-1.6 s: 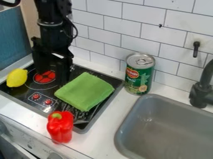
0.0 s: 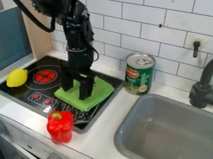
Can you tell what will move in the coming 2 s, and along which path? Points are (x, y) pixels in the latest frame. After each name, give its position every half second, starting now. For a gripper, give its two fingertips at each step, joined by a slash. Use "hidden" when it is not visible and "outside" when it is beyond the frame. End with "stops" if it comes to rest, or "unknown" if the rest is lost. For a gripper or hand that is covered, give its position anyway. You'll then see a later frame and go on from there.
green cloth: (85, 92) (85, 89) (80, 82) (70, 77) (66, 77)
black robot gripper: (66, 91)/(84, 100) (66, 87)/(83, 95) (60, 77)/(76, 84) (47, 69)/(63, 76) (36, 61)/(55, 69)

